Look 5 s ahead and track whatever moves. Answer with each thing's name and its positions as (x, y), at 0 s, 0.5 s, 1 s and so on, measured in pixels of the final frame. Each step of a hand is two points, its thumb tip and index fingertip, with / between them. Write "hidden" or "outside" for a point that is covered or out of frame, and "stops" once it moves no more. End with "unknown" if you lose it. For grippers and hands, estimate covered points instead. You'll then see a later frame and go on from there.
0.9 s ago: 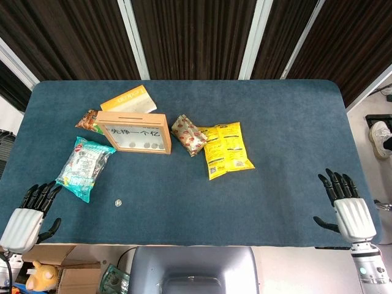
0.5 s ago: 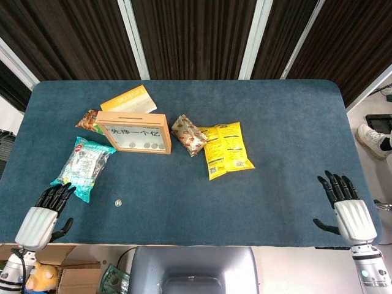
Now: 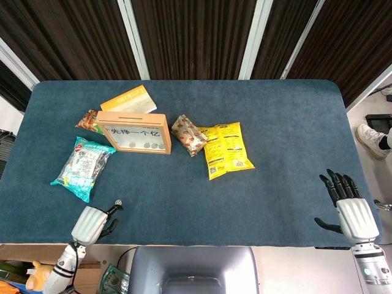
silver coin: (118, 203) (118, 203) (118, 203) (118, 203) (118, 203) (118, 202) hidden hidden hidden (110, 158) (118, 133)
left robot hand: (116, 221)/(122, 209) (117, 215)/(121, 203) (117, 211)/(119, 200) (116, 208)/(119, 201) (116, 206)/(119, 201) (117, 204)/(119, 200) (117, 203)/(118, 199) (117, 203)/(118, 199) (116, 196)/(116, 192) (113, 171)/(113, 166) (120, 135)/(120, 131)
right robot hand: (315, 219)/(320, 176) (316, 220)/(321, 176) (316, 221)/(321, 177) (316, 221)/(321, 177) (317, 221)/(321, 177) (317, 221)/(321, 177) (316, 221)/(320, 177) (316, 221)/(320, 177) (315, 221)/(320, 177) (318, 218)/(324, 174) (321, 216)/(329, 171)

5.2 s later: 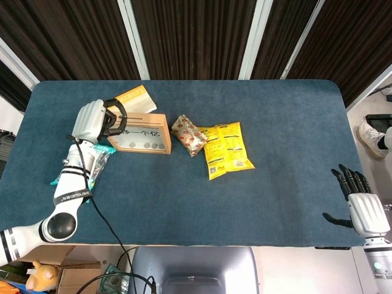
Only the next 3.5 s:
silver coin: (123, 117) (131, 110) (133, 111) (134, 114) (134, 116) (141, 132) (147, 146) (147, 146)
left robot hand: (125, 119)/(125, 115) (134, 111)/(134, 108) (136, 113)/(136, 110) (136, 116)/(136, 112) (136, 117)/(136, 114) (135, 117)/(137, 106) (132, 124)/(136, 102) (98, 169)/(99, 139)
right robot hand: (323, 214)/(332, 170) (330, 213)/(341, 168) (330, 213)/(342, 168) (332, 214)/(344, 168) (333, 213)/(346, 168) (333, 213)/(346, 168) (330, 214)/(342, 169) (323, 215)/(331, 172)

